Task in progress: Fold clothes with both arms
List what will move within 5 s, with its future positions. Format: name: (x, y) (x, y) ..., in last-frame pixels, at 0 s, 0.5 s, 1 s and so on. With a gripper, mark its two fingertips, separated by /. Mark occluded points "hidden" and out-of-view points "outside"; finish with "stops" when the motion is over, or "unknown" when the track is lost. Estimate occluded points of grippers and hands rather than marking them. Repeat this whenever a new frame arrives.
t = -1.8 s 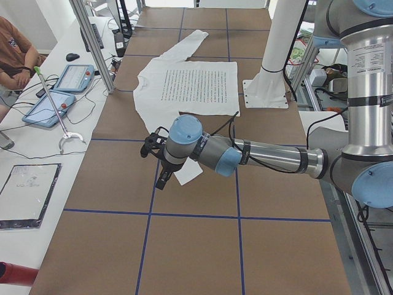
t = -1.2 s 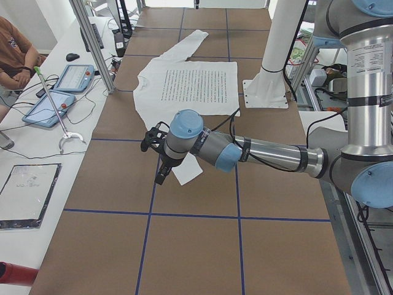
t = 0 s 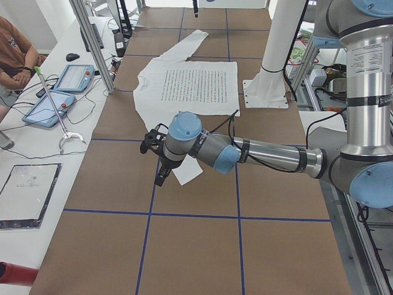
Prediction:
robot's right gripper: (197, 17)/(196, 13) (196, 23)/(196, 19) (198, 27)/(198, 23) (199, 30)/(199, 26) (199, 31)/(198, 27) (198, 31)/(198, 28) (199, 32)/(199, 28) stops

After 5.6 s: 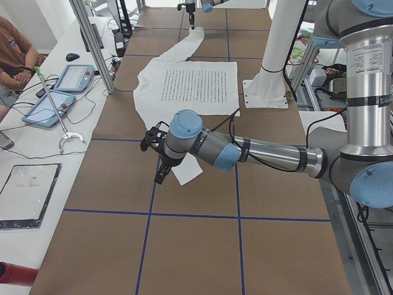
robot's left gripper: (159, 180)/(170, 162) (159, 180)/(170, 162) (159, 181)/(171, 163) (160, 182)/(171, 163) (161, 181)/(172, 162) (162, 181)/(172, 163) (162, 182)/(173, 163) (162, 182)/(173, 164) (167, 179)/(177, 161) (173, 176)/(179, 159) (179, 180)/(183, 164)
robot's right gripper: (193, 30)/(193, 30) (181, 36)/(181, 36) (166, 59)/(166, 59) (161, 80)/(161, 80) (159, 88)/(159, 88) (160, 92)/(160, 92) (162, 96)/(162, 96) (162, 97)/(164, 96) (160, 95)/(166, 91) (168, 78)/(175, 75) (171, 61)/(178, 59)

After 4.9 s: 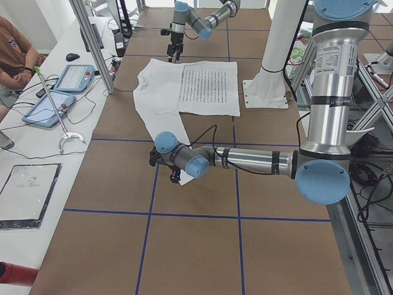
robot's left gripper: (179, 179)/(183, 163) (179, 182)/(183, 167) (183, 183)/(186, 169) (183, 185)/(186, 172) (183, 186)/(186, 174) (183, 186)/(185, 175) (183, 186)/(185, 176) (184, 180)/(184, 180) (182, 154)/(182, 154) (176, 107)/(176, 106) (178, 72)/(178, 72)
robot's right gripper: (171, 63)/(177, 61) (170, 58)/(177, 56) (170, 57)/(177, 56) (170, 57)/(177, 56) (170, 57)/(177, 56) (170, 57)/(177, 55) (171, 57)/(178, 55) (171, 57)/(178, 55) (172, 54)/(179, 52) (173, 46)/(179, 44) (175, 40)/(180, 37)

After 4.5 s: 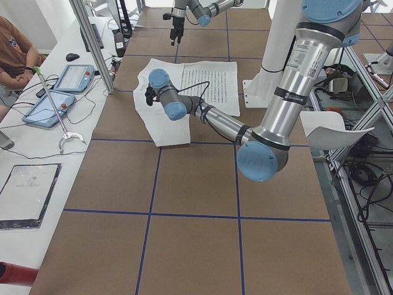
white long-sleeve printed shirt: (183, 95) (184, 92) (184, 89) stops
robot's left gripper: (176, 107)/(176, 106) (178, 72)/(178, 72) (175, 52)/(175, 52) (181, 47)/(181, 47) (185, 50)/(185, 50) (188, 51)/(188, 51) (189, 52)/(189, 51) (188, 53)/(188, 53) (187, 54)/(187, 49) (188, 56)/(188, 46) (192, 69)/(192, 60)
robot's right gripper: (173, 46)/(179, 44) (175, 40)/(180, 37) (176, 38)/(180, 35) (176, 37)/(181, 33) (177, 35)/(181, 32) (177, 35)/(181, 32) (178, 35)/(182, 31) (178, 35)/(183, 32) (179, 35)/(183, 31) (184, 39)/(189, 36) (197, 49)/(204, 46)

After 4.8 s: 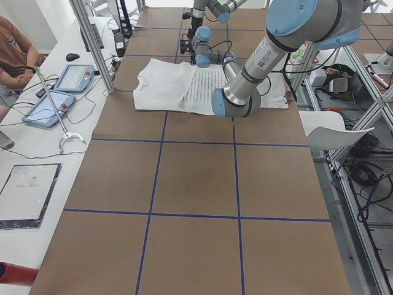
robot's left gripper: (191, 63)/(191, 55) (193, 72)/(194, 62) (195, 74)/(196, 64) (196, 74)/(196, 64) (196, 75)/(197, 65) (196, 75)/(197, 66) (196, 76)/(197, 66) (196, 76)/(197, 66) (200, 80)/(200, 70) (224, 99)/(221, 90) (237, 112)/(234, 103)
robot's right gripper: (190, 44)/(196, 42) (207, 54)/(214, 52) (222, 60)/(229, 57) (231, 62)/(237, 59) (232, 63)/(237, 60) (233, 64)/(238, 61) (234, 64)/(238, 62) (236, 63)/(237, 63) (236, 63)/(236, 63) stops

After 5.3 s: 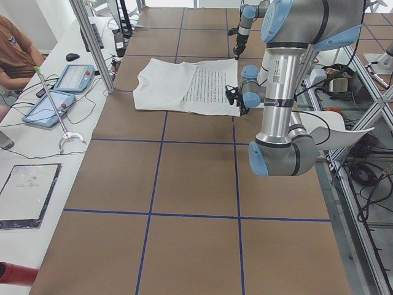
white long-sleeve printed shirt: (186, 87) (186, 87) (186, 87) (186, 87) (186, 87) (186, 86) (185, 85) (184, 85) (182, 85) (179, 85) (175, 85)
robot's left gripper: (241, 114)/(238, 106) (242, 116)/(238, 109) (242, 117)/(238, 110) (242, 117)/(239, 111) (241, 117)/(238, 112) (240, 112)/(239, 112) (241, 102)/(241, 102) (244, 91)/(244, 91) (232, 84)/(232, 84) (203, 85)/(203, 85) (179, 91)/(179, 91)
robot's right gripper: (237, 60)/(237, 60) (237, 59)/(237, 59) (237, 59)/(237, 59) (236, 58)/(237, 58) (236, 58)/(237, 58) (236, 57)/(237, 57) (237, 56)/(237, 56) (237, 52)/(237, 51) (225, 45)/(225, 45) (205, 46)/(205, 46) (184, 46)/(184, 45)

